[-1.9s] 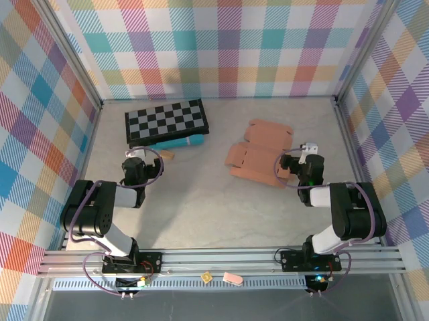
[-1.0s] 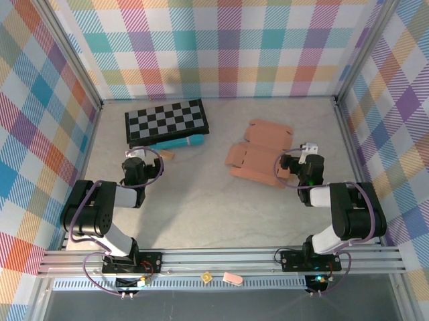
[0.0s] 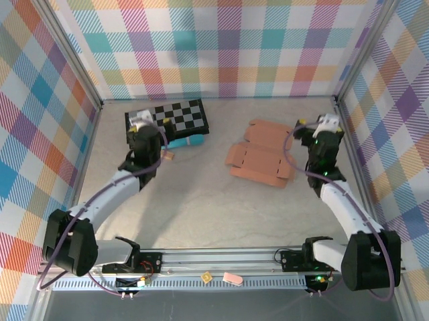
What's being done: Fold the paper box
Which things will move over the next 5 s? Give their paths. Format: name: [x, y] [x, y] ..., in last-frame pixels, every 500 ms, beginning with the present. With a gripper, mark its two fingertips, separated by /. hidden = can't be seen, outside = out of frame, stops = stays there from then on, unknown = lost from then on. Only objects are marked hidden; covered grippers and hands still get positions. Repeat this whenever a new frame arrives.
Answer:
salmon paper box: [262, 154] [262, 154] [262, 154] [262, 154] [262, 154] [263, 153] [264, 150] [263, 148] [262, 146] [265, 146] [270, 147]
robot's left gripper: [137, 127]/[163, 121] [198, 159]/[210, 147] [225, 171]/[232, 159] [231, 167]/[235, 158] [232, 165]/[234, 158] [233, 162]/[233, 160] [233, 159]/[233, 159] [234, 159]/[234, 159] [235, 158]/[235, 158] [234, 168]/[236, 155] [213, 150]/[219, 135]
robot's right gripper: [304, 121]/[331, 126] [294, 128]/[306, 143] [273, 174]/[278, 189] [271, 177]/[274, 192] [271, 176]/[273, 191] [271, 177]/[273, 192] [269, 175]/[270, 191] [264, 165]/[264, 175] [264, 164]/[264, 167] [267, 155]/[267, 155] [277, 117]/[277, 117]

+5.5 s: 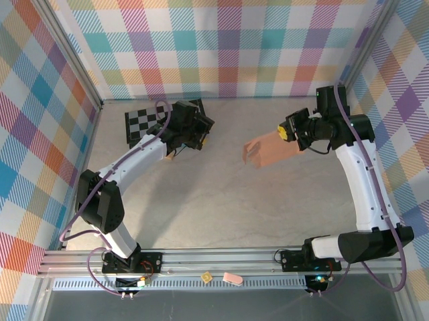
salmon paper box: [275, 148] [268, 158] [264, 165] [262, 166] [261, 168] [260, 167] [259, 163] [259, 163] [258, 166] stops
robot's left gripper: [206, 139]/[212, 127] [203, 148]/[213, 139] [217, 161]/[232, 159] [221, 162]/[231, 162] [227, 163]/[227, 163] [226, 165]/[226, 165] [226, 166]/[226, 166] [225, 167]/[225, 167] [225, 166]/[225, 166] [219, 161]/[227, 160] [209, 167]/[212, 165]
robot's right gripper: [280, 130]/[280, 131] [261, 135]/[261, 135] [258, 134]/[258, 135] [256, 136]/[256, 136] [254, 132]/[258, 142] [254, 131]/[257, 144] [249, 127]/[253, 141] [248, 129]/[251, 140] [249, 134]/[250, 137] [251, 140]/[251, 140] [255, 137]/[255, 137]

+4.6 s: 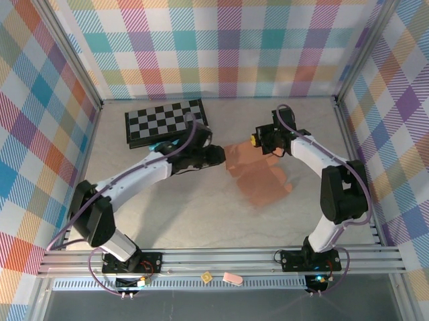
salmon paper box: [257, 170] [257, 167] [257, 165] [249, 152] [249, 152] [248, 152] [248, 152] [249, 154] [250, 155] [253, 156] [255, 156]
robot's left gripper: [215, 159]/[222, 157] [209, 164]/[212, 161] [208, 164]/[210, 163] [218, 133]/[223, 126] [226, 146]/[232, 137] [230, 143]/[235, 135] [227, 141]/[234, 131] [202, 158]/[203, 156] [218, 153]/[219, 150] [227, 150]/[227, 147] [228, 151]/[228, 148]
robot's right gripper: [252, 140]/[252, 140] [256, 137]/[256, 137] [249, 133]/[249, 134] [245, 130]/[245, 130] [245, 130]/[245, 131] [243, 131]/[243, 132] [245, 132]/[245, 132] [255, 129]/[255, 129] [263, 131]/[263, 131] [266, 130]/[266, 130] [269, 127]/[269, 127]

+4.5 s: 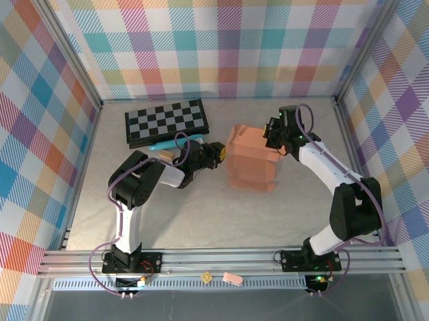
salmon paper box: [253, 156] [255, 156] [257, 155] [256, 155] [254, 156] [241, 151] [241, 157] [242, 158] stops
robot's left gripper: [227, 150]/[227, 147] [228, 151]/[228, 148] [233, 151]/[233, 147] [236, 155]/[238, 149] [224, 166]/[229, 159] [193, 172]/[199, 167] [198, 161]/[201, 159] [209, 169]/[213, 169] [213, 171]/[218, 172] [219, 170]/[223, 171] [220, 168]/[225, 169]
robot's right gripper: [266, 130]/[266, 130] [269, 127]/[269, 127] [269, 127]/[269, 127] [267, 126]/[267, 126] [257, 124]/[257, 124] [236, 128]/[236, 128] [231, 137]/[231, 138] [229, 141]/[229, 141] [231, 142]/[231, 142] stops

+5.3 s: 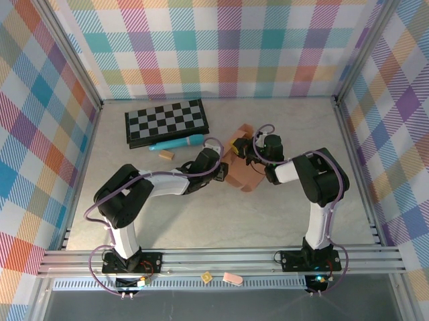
salmon paper box: [243, 159] [242, 159] [242, 159] [242, 159] [238, 156] [234, 153] [230, 153] [229, 160] [229, 165] stops
robot's left gripper: [220, 166]/[226, 167] [217, 162]/[223, 162] [216, 158]/[222, 158] [217, 155]/[219, 155] [217, 153]/[218, 153] [206, 146]/[206, 146] [203, 155]/[203, 155] [201, 162]/[201, 162] stops
robot's right gripper: [230, 143]/[230, 143] [230, 142]/[230, 142] [232, 141]/[232, 141] [233, 141]/[233, 141] [231, 142]/[232, 154] [255, 111]/[261, 129] [254, 114]/[266, 128] [239, 130]/[251, 141] [232, 130]/[245, 138] [230, 134]/[242, 141] [226, 132]/[235, 139]

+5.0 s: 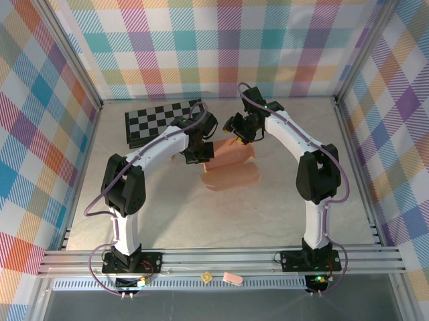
salmon paper box: [231, 163] [231, 163] [232, 162] [232, 163] [233, 165] [234, 158] [235, 152] [234, 146] [233, 141] stops
robot's left gripper: [204, 162]/[205, 162] [206, 160]/[206, 160] [206, 159]/[206, 159] [206, 159]/[206, 159] [207, 158]/[207, 158] [207, 158]/[207, 158] [211, 147]/[211, 147] [210, 141]/[210, 141] stops
robot's right gripper: [226, 132]/[235, 139] [237, 137]/[248, 146] [243, 140]/[255, 151] [243, 147]/[255, 156] [236, 145]/[246, 153] [232, 148]/[242, 155] [263, 119]/[272, 127] [277, 116]/[279, 121] [267, 120]/[269, 124] [261, 120]/[263, 123] [264, 117]/[268, 119]

